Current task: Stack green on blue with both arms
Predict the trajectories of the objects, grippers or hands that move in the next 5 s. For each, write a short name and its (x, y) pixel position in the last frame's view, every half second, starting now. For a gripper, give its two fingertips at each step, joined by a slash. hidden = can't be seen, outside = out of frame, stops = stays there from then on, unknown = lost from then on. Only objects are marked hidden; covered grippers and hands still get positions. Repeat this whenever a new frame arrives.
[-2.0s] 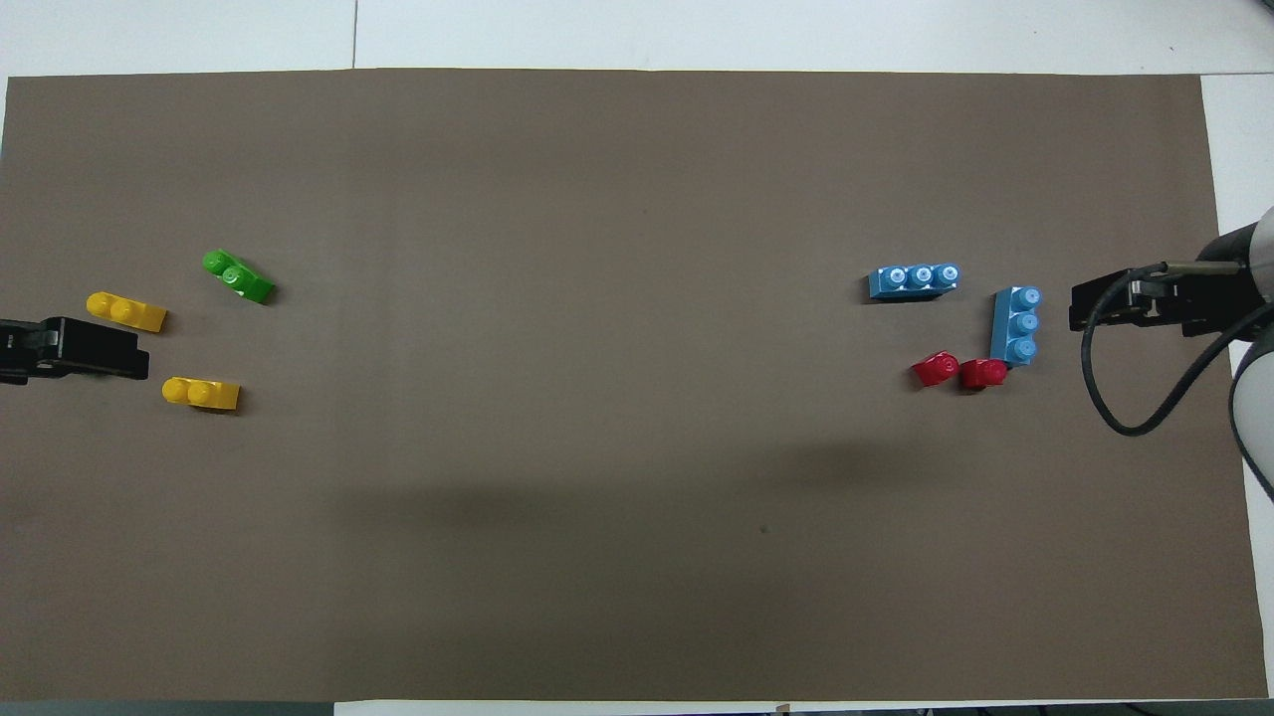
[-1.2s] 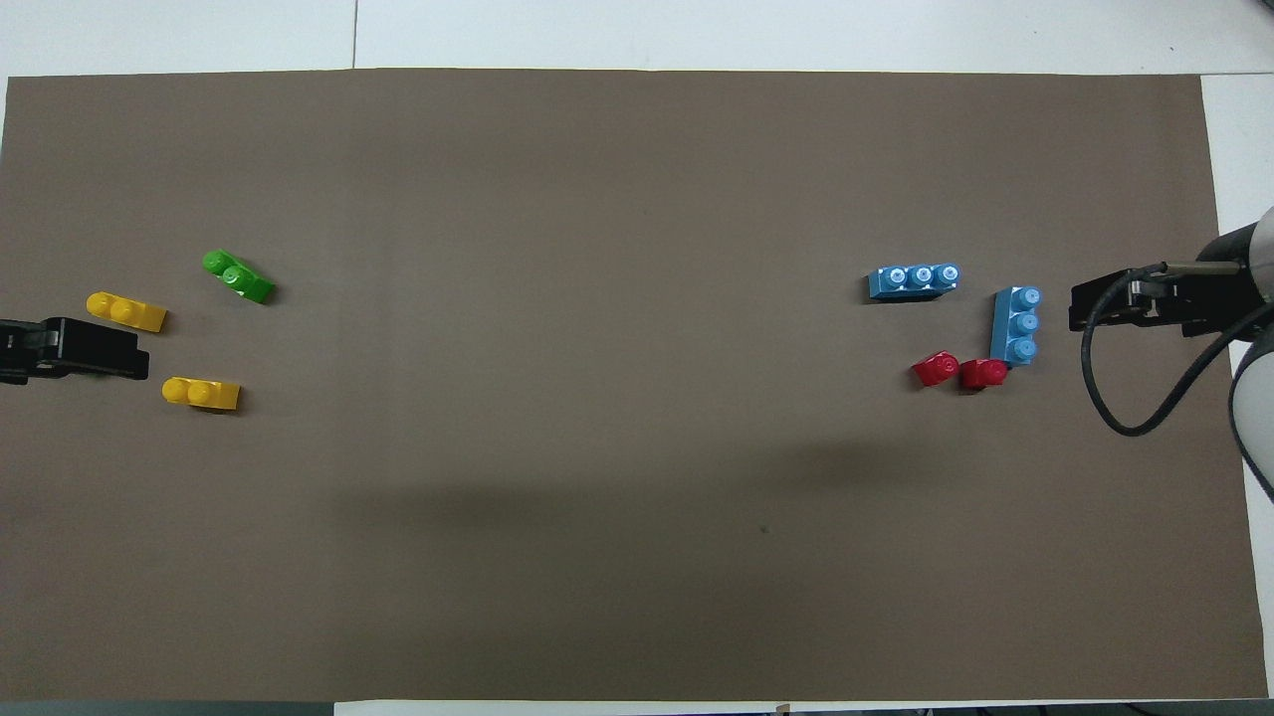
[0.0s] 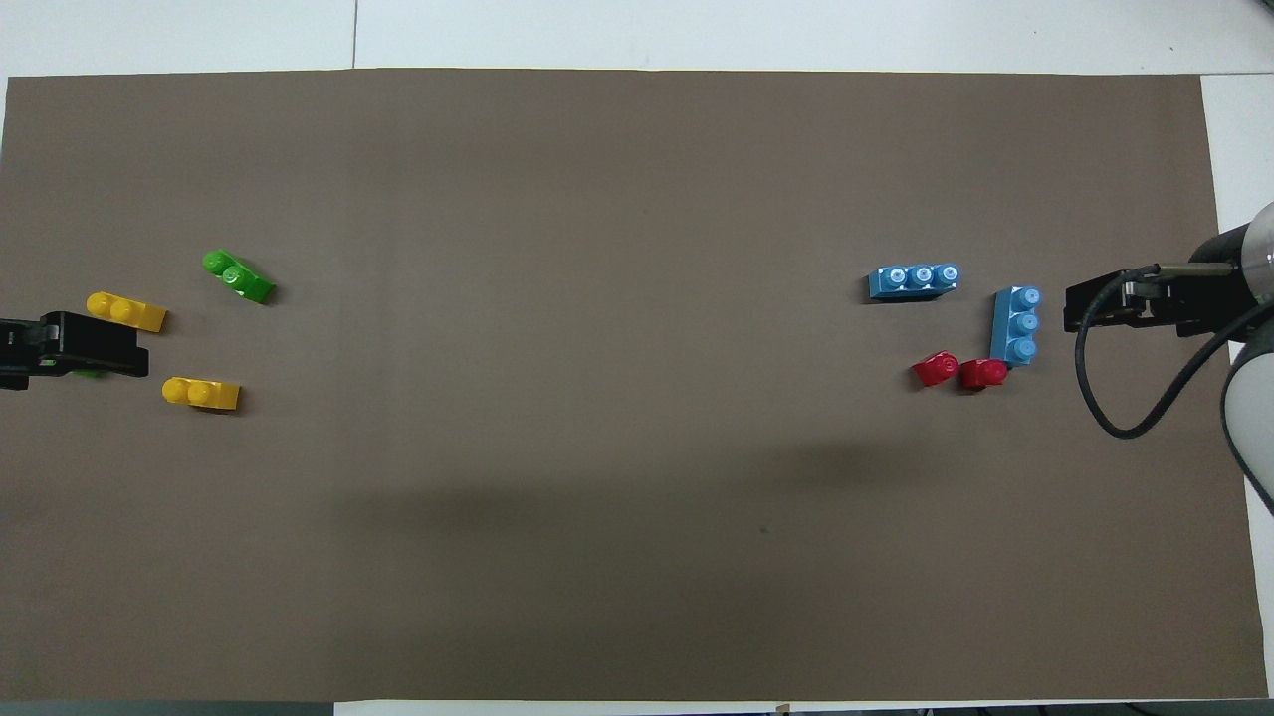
robot's left gripper: (133, 362)/(20, 375) (154, 338)/(52, 379) (157, 327)/(71, 384) (171, 285)/(106, 348) (193, 259)/(141, 325) (208, 253)/(163, 318) (225, 228)/(184, 290) (219, 214)/(180, 276) (230, 226)/(194, 285) (239, 235)/(205, 293) (245, 240)/(210, 298)
robot's right gripper: (1180, 323)/(1073, 318) (1183, 316)/(1076, 311) (1169, 257)/(1073, 235) (1068, 241)/(1015, 171) (1022, 262)/(999, 182) (1008, 291)/(990, 216) (986, 295)/(970, 222) (969, 306)/(958, 235) (956, 309)/(950, 239) (947, 311)/(943, 243) (934, 306)/(932, 259)

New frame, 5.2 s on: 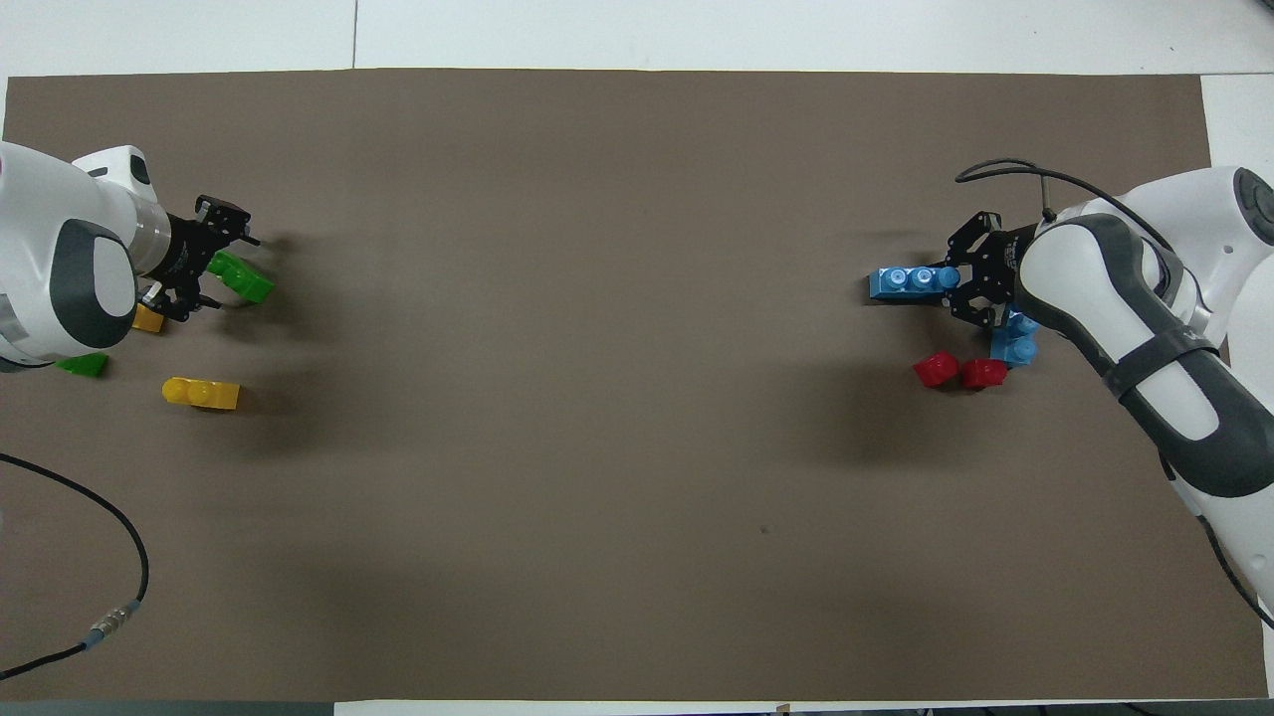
green brick: (239, 276) (239, 276) (237, 273) (243, 264) (300, 263) (429, 285) (509, 319) (572, 347) (586, 356) (587, 364) (601, 370)
blue brick: (914, 282) (910, 277) (849, 247) (700, 275) (624, 339) (623, 358) (627, 367) (628, 375) stops
robot's left gripper: (246, 239)/(211, 297) (246, 242)/(217, 290) (238, 254)/(225, 275) (243, 245)/(229, 267) (294, 246)/(284, 272) (420, 269)/(417, 297) (502, 299)/(503, 326) (560, 334)/(562, 362) (572, 347)/(574, 374) (574, 348)/(576, 376) (590, 357)/(592, 383)
robot's right gripper: (930, 296)/(928, 270) (929, 289)/(927, 264) (869, 261)/(865, 234) (721, 294)/(719, 265) (646, 354)/(645, 327) (646, 373)/(647, 347) (656, 381)/(657, 356) (648, 388)/(649, 363) stops

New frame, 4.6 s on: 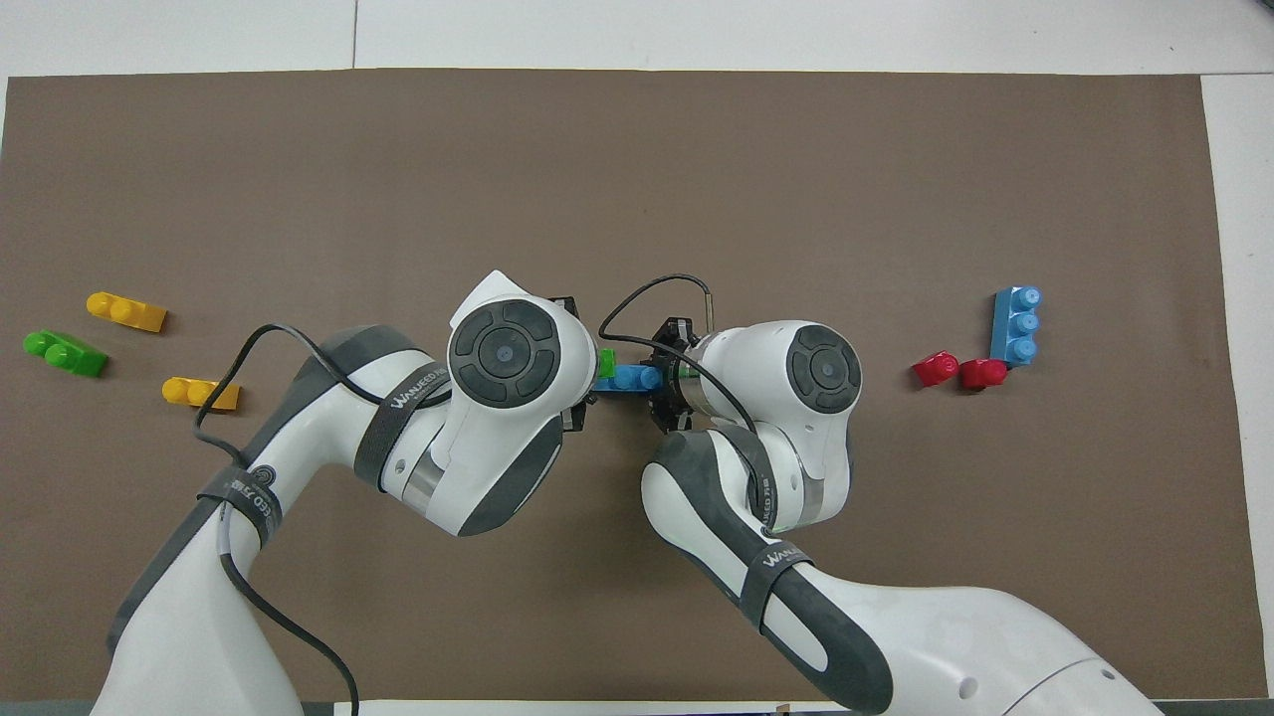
green brick: (587, 364) (604, 371) stops
robot's left gripper: (576, 350)/(578, 377) (590, 357)/(593, 383) (590, 355)/(592, 381) (590, 350)/(592, 376) (595, 350)/(597, 377) (598, 362)/(600, 388) (587, 351)/(589, 398) (548, 320)/(553, 392) (474, 290)/(475, 365) (379, 263)/(372, 343) (317, 237)/(302, 319)
robot's right gripper: (646, 390)/(646, 365) (646, 390)/(646, 365) (646, 390)/(646, 365) (647, 390)/(647, 365) (647, 390)/(647, 365) (648, 391)/(648, 366) (649, 391)/(649, 365) (657, 401)/(658, 355) (713, 378)/(715, 322) (806, 352)/(786, 278) (947, 322)/(882, 268)

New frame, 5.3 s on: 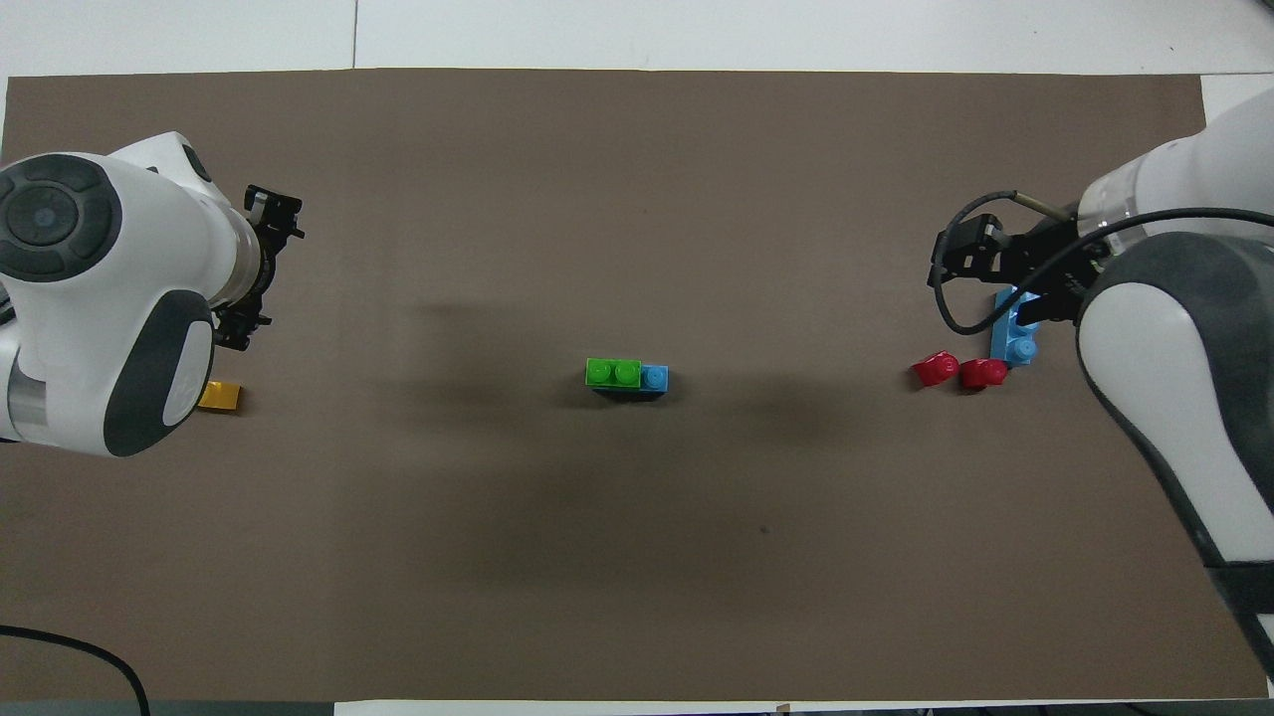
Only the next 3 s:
robot's left gripper: (288, 232)/(260, 312) (230, 231)/(167, 297) (163, 284)/(63, 313) (139, 334)/(27, 351) (147, 348)/(39, 363) (136, 330)/(27, 336) (136, 327)/(27, 332)
robot's right gripper: (1018, 312)/(936, 277) (1139, 318)/(1037, 308) (1172, 328)/(1065, 317) (1178, 330)/(1071, 318) (1191, 327)/(1084, 319) stops

